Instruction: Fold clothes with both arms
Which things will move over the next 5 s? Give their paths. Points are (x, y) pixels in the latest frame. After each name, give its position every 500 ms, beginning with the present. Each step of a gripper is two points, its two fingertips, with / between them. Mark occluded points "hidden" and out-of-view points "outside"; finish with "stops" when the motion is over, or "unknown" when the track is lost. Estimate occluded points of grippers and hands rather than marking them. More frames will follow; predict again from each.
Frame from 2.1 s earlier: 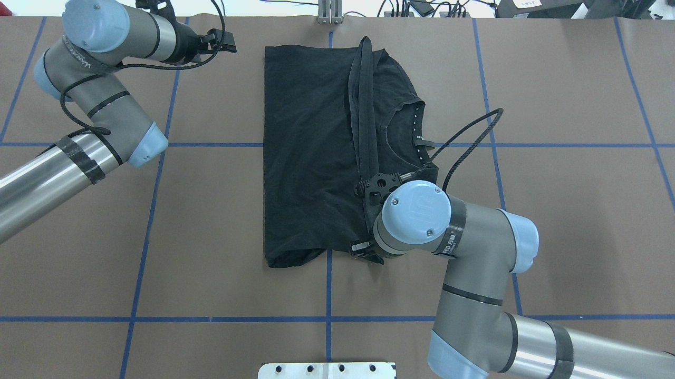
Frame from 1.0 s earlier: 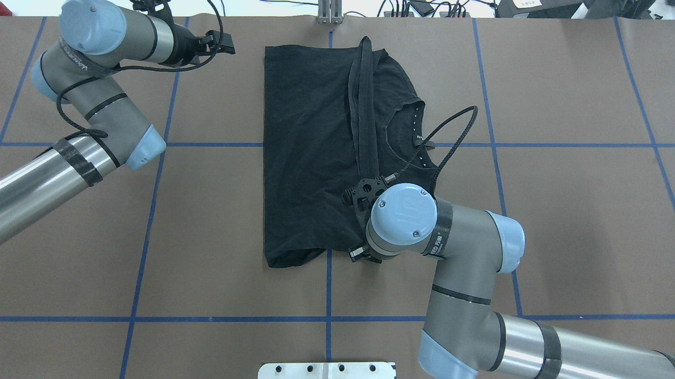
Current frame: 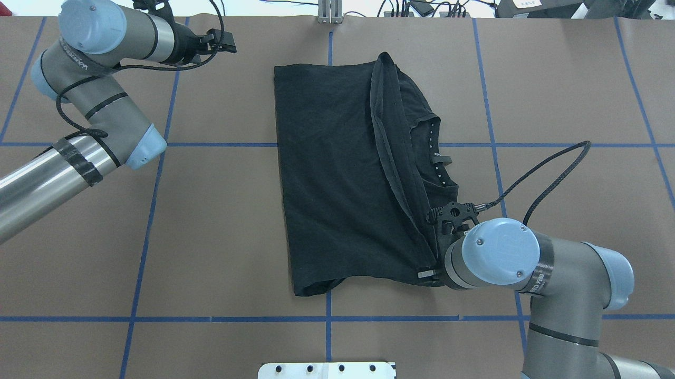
robot's left gripper: (202, 59)/(234, 49) (203, 58)/(235, 49) (203, 60)/(235, 50) (202, 60)/(235, 50) (202, 59)/(234, 49) (202, 59)/(234, 49) (202, 59)/(234, 49) (202, 59)/(234, 49) (202, 59)/(234, 49) (208, 87)/(236, 68) (240, 184)/(267, 159)
robot's right gripper: (439, 275)/(441, 275) (426, 277)/(456, 275) (413, 247)/(451, 267) (419, 239)/(445, 266) (417, 239)/(441, 265) (419, 240)/(441, 265) (422, 243)/(439, 262) (429, 249)/(431, 251) stops

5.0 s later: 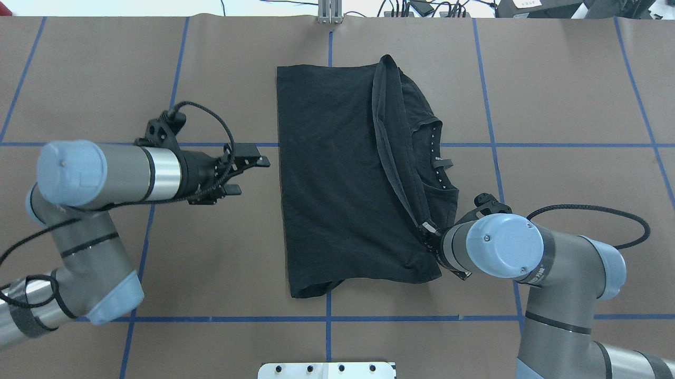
black T-shirt: (361, 178) (362, 179) (362, 180) (362, 180) (362, 180) (362, 184) (364, 190) (362, 164) (365, 147) (362, 137) (360, 132)
robot's left gripper: (237, 175)/(264, 151) (266, 252)/(292, 231) (276, 283)/(300, 265) (280, 292)/(301, 277) (289, 288)/(296, 283) (294, 285)/(294, 285) (289, 285)/(290, 284) (290, 236)/(291, 236) (282, 151)/(282, 151) (275, 102)/(275, 101) (268, 74)/(273, 70)
robot's right gripper: (431, 250)/(432, 251) (429, 254)/(430, 255) (427, 256)/(428, 257) (427, 256)/(428, 257) (427, 256)/(428, 257) (427, 256)/(427, 257) (436, 258)/(437, 260) (446, 221)/(447, 222) (429, 137)/(430, 138) (416, 97)/(417, 98) (405, 76)/(410, 81)

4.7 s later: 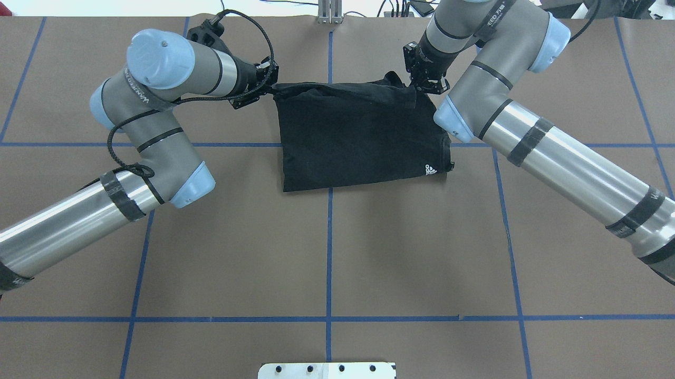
robot's left gripper: (275, 91)/(275, 91) (256, 65)/(267, 57) (239, 54)/(267, 33) (205, 54)/(238, 45) (87, 44)/(122, 52) outside outside outside outside outside outside
robot's right gripper: (412, 91)/(413, 92) (397, 62)/(408, 75) (394, 35)/(417, 62) (445, 24)/(476, 45) (572, 56)/(613, 61) outside outside outside outside outside outside

